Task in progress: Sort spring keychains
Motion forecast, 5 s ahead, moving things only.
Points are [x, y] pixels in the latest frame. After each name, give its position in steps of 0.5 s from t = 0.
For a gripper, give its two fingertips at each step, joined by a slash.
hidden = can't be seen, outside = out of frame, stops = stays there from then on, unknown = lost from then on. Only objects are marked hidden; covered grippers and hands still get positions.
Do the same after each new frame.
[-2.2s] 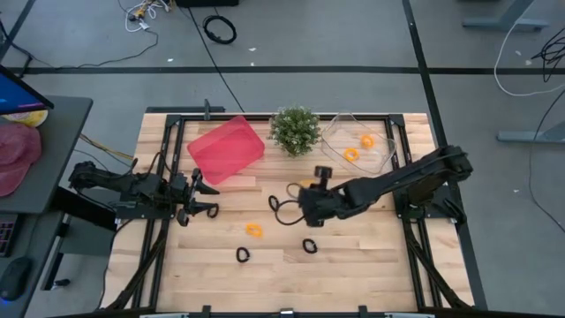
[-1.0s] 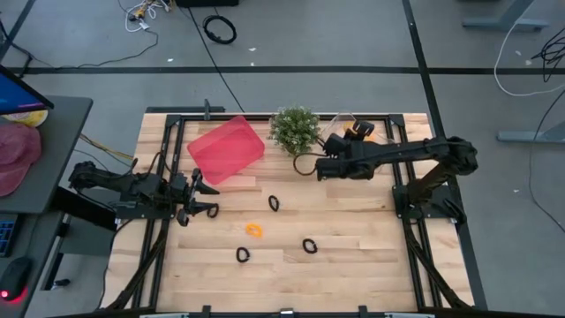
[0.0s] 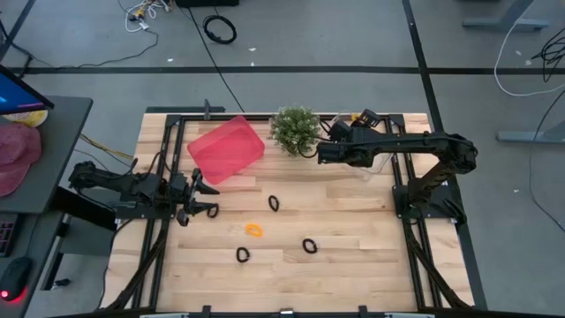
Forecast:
orange spring keychain: [356, 117] hidden hidden hidden hidden hidden [357, 148] stops
robot's left gripper: [220, 194]/[216, 205] [220, 194]/[216, 205] [220, 194]/[216, 205] [220, 194]/[216, 205] [220, 194]/[216, 205] [220, 194]/[216, 205] [220, 194]/[216, 205] [220, 194]/[216, 205] [220, 194]/[216, 205] [220, 194]/[216, 205] [213, 182]/[209, 195]
robot's right gripper: [355, 123]/[357, 121] [353, 126]/[359, 119] [352, 126]/[358, 119] [335, 142]/[341, 135] [309, 176]/[313, 167] [287, 211]/[286, 201] [277, 223]/[276, 214] [272, 230]/[271, 219] [277, 229]/[275, 219] [299, 216]/[298, 205] [318, 199]/[317, 189]

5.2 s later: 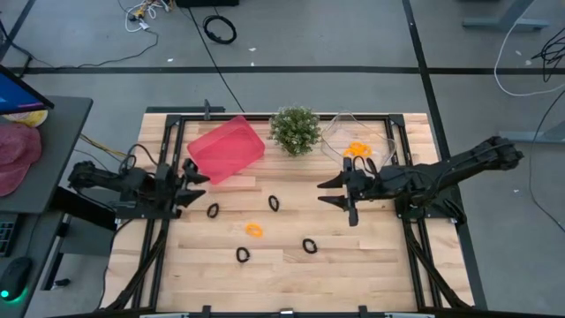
orange spring keychain: [254, 231] [254, 231] [254, 231] [254, 231] [254, 231] [262, 235] [274, 243] [287, 251] [280, 265] stops
robot's left gripper: [210, 179]/[206, 191] [219, 185]/[213, 196] [244, 222]/[239, 235] [254, 227]/[250, 240] [253, 228]/[250, 239] [251, 235]/[251, 236] [272, 246]/[272, 246] [284, 256]/[284, 257] [277, 271]/[277, 271] stops
robot's right gripper: [318, 198]/[317, 187] [318, 197]/[317, 186] [318, 198]/[317, 187] [318, 198]/[317, 187] [318, 198]/[317, 187] [318, 198]/[317, 187] [319, 210]/[317, 199] [312, 244]/[308, 233] [299, 262]/[295, 251] [289, 279]/[283, 270] [288, 279]/[283, 269]

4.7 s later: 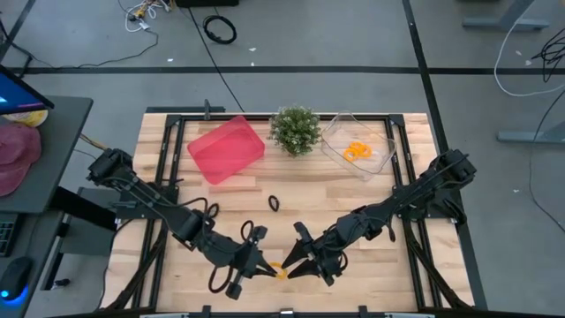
orange spring keychain: [278, 270] [280, 269] [279, 265] [278, 261] [281, 241] [288, 209] hidden hidden hidden hidden hidden
robot's left gripper: [275, 274]/[275, 275] [277, 273]/[277, 273] [276, 271]/[276, 273] [276, 265]/[274, 271] [277, 253]/[274, 267] [255, 200]/[258, 211] [236, 166]/[241, 174] [232, 145]/[237, 153] [228, 136]/[233, 144] stops
robot's right gripper: [289, 279]/[283, 270] [286, 275]/[283, 269] [284, 270]/[284, 270] [282, 266]/[282, 266] [289, 251]/[289, 251] [291, 208]/[291, 208] [310, 160]/[310, 160] [339, 134]/[339, 134] [348, 123]/[348, 123] [346, 125]/[350, 121] [341, 131]/[345, 127]

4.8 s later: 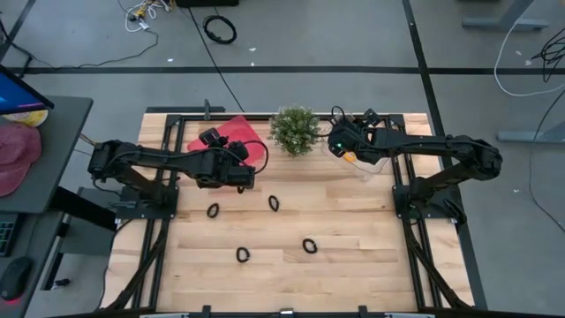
black spring keychain: [310, 246] [310, 246] [310, 246] [310, 246] [310, 246] [310, 246] [310, 246] [299, 211] [287, 182] [282, 175] [280, 173]
robot's left gripper: [228, 137]/[234, 145] [228, 137]/[234, 145] [231, 145]/[237, 153] [233, 148]/[239, 156] [235, 147]/[241, 155] [239, 151]/[245, 159] [241, 157]/[247, 165] [244, 166]/[249, 174] [260, 171]/[266, 180] [268, 172]/[272, 181] [274, 172]/[279, 182]
robot's right gripper: [345, 126]/[350, 121] [332, 144]/[336, 139] [327, 174]/[331, 169] [316, 214]/[318, 207] [315, 241]/[316, 235] [311, 247]/[311, 241] [314, 240]/[314, 240] [295, 205]/[295, 205] [288, 178]/[288, 178] [282, 169]/[282, 169] [283, 168]/[283, 168]

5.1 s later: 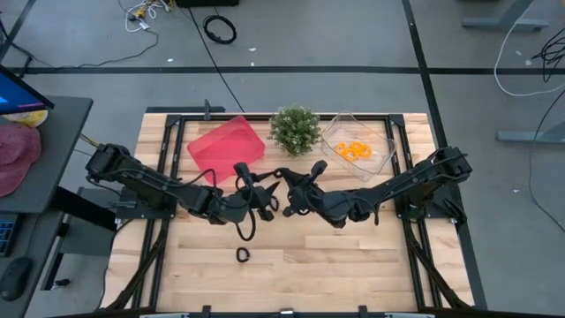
black spring keychain: [279, 173] [275, 178] [275, 180] [277, 179] [278, 176] [278, 175] [276, 173] [275, 168] [259, 153] [233, 140] [215, 133]
robot's left gripper: [274, 172]/[279, 181] [275, 171]/[280, 181] [276, 172]/[281, 182] [278, 177]/[279, 178] [276, 173]/[280, 181] [276, 174]/[278, 177] [274, 173]/[274, 173] [268, 165]/[268, 166] [254, 151]/[255, 152] [230, 138]/[230, 138] [212, 132]/[214, 133]

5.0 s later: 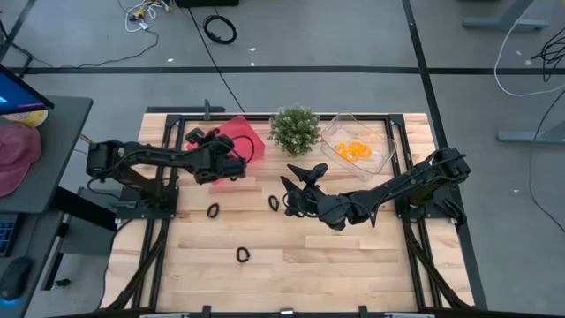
black spring keychain: [215, 133] hidden hidden hidden hidden hidden hidden hidden [215, 161] stops
black spring keychain: [274, 203] [274, 203] [274, 203] [274, 203] [274, 203] [274, 203] [273, 203] [267, 200] [264, 217] [262, 215] [261, 207]
robot's left gripper: [212, 132]/[214, 133] [213, 133]/[220, 140] [224, 138]/[231, 145] [229, 143]/[237, 151] [238, 150]/[243, 160] [238, 150]/[243, 160] [238, 149]/[243, 159] [241, 156]/[245, 167] [249, 182]/[248, 193] [256, 197]/[253, 209] [261, 198]/[258, 210]
robot's right gripper: [282, 176]/[288, 165] [281, 176]/[287, 165] [273, 187]/[276, 174] [283, 209]/[282, 197] [280, 216]/[278, 204] [276, 215]/[275, 203] [280, 205]/[280, 203] [271, 201]/[271, 201] [268, 220]/[267, 219] [267, 217]/[267, 216] [266, 208]/[266, 208]

